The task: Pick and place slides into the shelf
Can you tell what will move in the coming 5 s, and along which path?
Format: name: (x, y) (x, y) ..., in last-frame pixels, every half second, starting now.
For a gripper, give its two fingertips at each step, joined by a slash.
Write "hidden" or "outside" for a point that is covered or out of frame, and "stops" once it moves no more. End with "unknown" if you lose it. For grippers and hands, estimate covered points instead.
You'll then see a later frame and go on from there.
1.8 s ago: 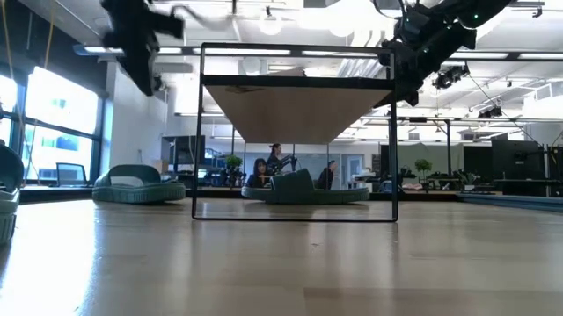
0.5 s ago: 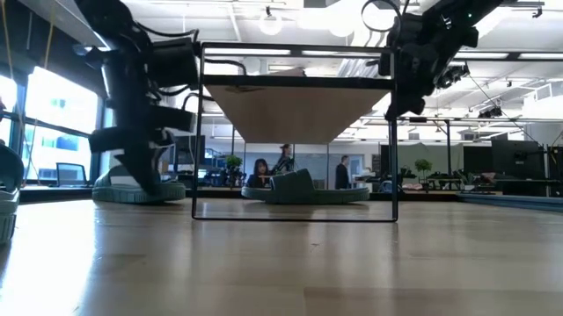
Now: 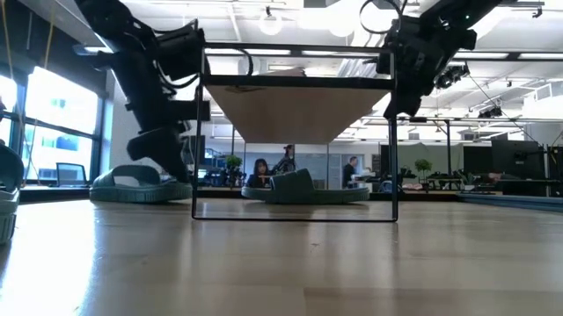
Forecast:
robot's left gripper: (188, 183)/(188, 183) (182, 175)/(182, 175) (145, 178)/(145, 178) (148, 187)/(148, 187) (165, 189)/(165, 189) (166, 185)/(166, 185) (147, 138)/(147, 138) (100, 138)/(100, 138) (90, 157)/(90, 157) (95, 176)/(95, 176) (91, 174)/(91, 174)
robot's right gripper: (385, 117)/(385, 117) (385, 118)/(385, 118) (376, 111)/(376, 111) (372, 110)/(372, 110) (372, 110)/(372, 110) (372, 111)/(372, 111) (372, 111)/(372, 111) (374, 109)/(374, 109) stops

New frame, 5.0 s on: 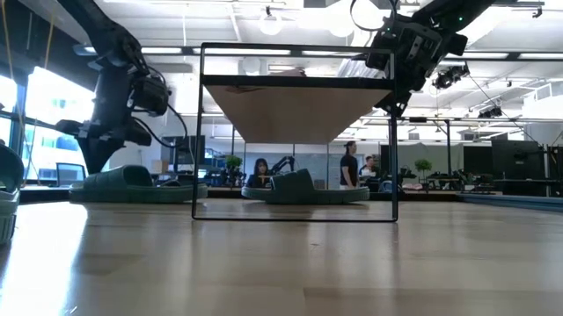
green slide sandal: (137, 188) (161, 188) (180, 188) (184, 188) (186, 188) (186, 188) (186, 188) (186, 188) (183, 188) (178, 187) (172, 187)
robot's left gripper: (91, 174)/(91, 174) (118, 184)/(118, 184) (142, 183)/(142, 183) (140, 184)/(140, 184) (134, 183)/(134, 183) (145, 178)/(145, 178) (142, 181)/(142, 181) stops
robot's right gripper: (374, 106)/(374, 106) (376, 111)/(376, 111) (400, 151)/(400, 151) (389, 176)/(389, 176) (383, 179)/(383, 179) (382, 163)/(382, 163) (384, 166)/(384, 166) (373, 172)/(373, 172) (367, 191)/(367, 191) (363, 193)/(363, 194) (362, 196)/(362, 196)

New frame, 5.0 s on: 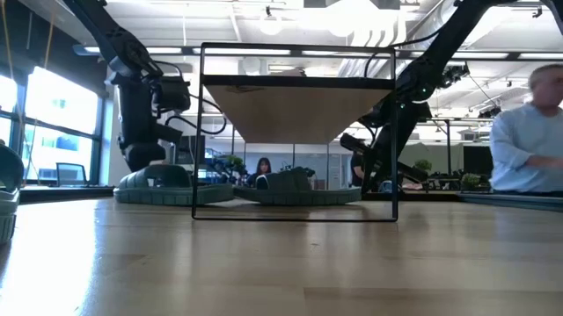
green slide sandal: (172, 187) (179, 187) (185, 187) stops
robot's left gripper: (140, 183)/(140, 183) (143, 186)/(143, 186) (145, 187)/(145, 187) (146, 187)/(146, 187) (151, 167)/(151, 167) (132, 93)/(132, 93) (136, 139)/(136, 139) (159, 189)/(159, 189) (190, 203)/(190, 203) (202, 208)/(202, 208) (214, 198)/(214, 198)

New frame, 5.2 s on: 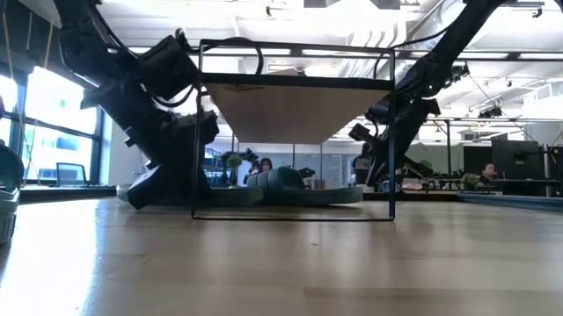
green slide sandal: (298, 190) (298, 190) (298, 190) (298, 190) (298, 190) (292, 189) (290, 190) (290, 190) (290, 190) (288, 190) (284, 190)
robot's right gripper: (368, 186)/(368, 186) (390, 171)/(390, 171) (378, 172)/(378, 172) (364, 186)/(364, 186) (365, 193)/(365, 193) (355, 195)/(355, 195) (361, 197)/(361, 197) (360, 188)/(360, 188) (358, 190)/(358, 190) (346, 200)/(346, 200) (344, 196)/(344, 196)

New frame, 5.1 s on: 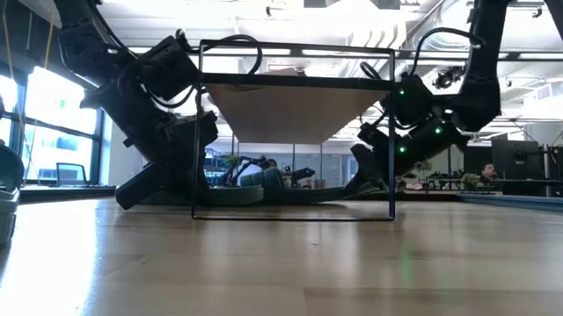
green slide sandal: (189, 188) (189, 188) (189, 188) (189, 188) (195, 188) (204, 188) (214, 189) (209, 189) (209, 189) (209, 189) (215, 189)
robot's left gripper: (212, 209)/(212, 209) (213, 209)/(213, 209) (202, 191)/(202, 191) (166, 164)/(166, 164) (113, 162)/(113, 162) (135, 189)/(135, 189) (164, 188)/(164, 188) (148, 182)/(148, 182) (110, 174)/(110, 174) (115, 193)/(115, 193) (132, 199)/(132, 199)
robot's right gripper: (342, 196)/(342, 196) (345, 196)/(345, 196) (343, 197)/(343, 197) (341, 199)/(341, 199) (341, 199)/(341, 199) (342, 201)/(342, 201) (343, 202)/(343, 202) (351, 203)/(351, 203) (354, 194)/(354, 194) (357, 194)/(357, 194) (359, 195)/(359, 195)

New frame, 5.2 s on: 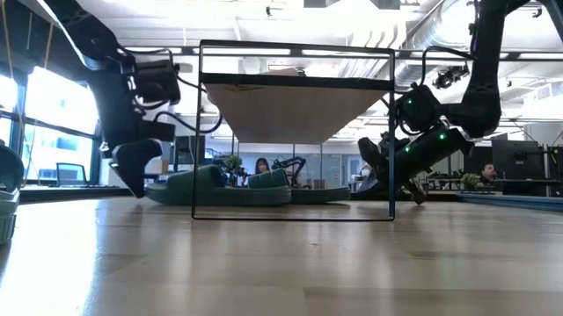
green slide sandal: (217, 189) (231, 189) (246, 189) (258, 190) (266, 190) (275, 190) (282, 190) stops
black-framed wooden shelf: (293, 129) (297, 129) (302, 128) stops
robot's left gripper: (141, 196)/(141, 196) (157, 205)/(157, 205) (173, 203)/(173, 203) (185, 201)/(185, 201) (187, 200)/(187, 200) (207, 188)/(207, 188) (205, 206)/(205, 206) stops
robot's right gripper: (357, 195)/(357, 195) (349, 194)/(349, 194) (349, 193)/(349, 193) (348, 193)/(348, 193) (349, 196)/(349, 196) (349, 196)/(349, 196) (349, 196)/(349, 196) (353, 198)/(353, 198) (371, 196)/(371, 196) (397, 167)/(397, 167) (388, 175)/(388, 175)

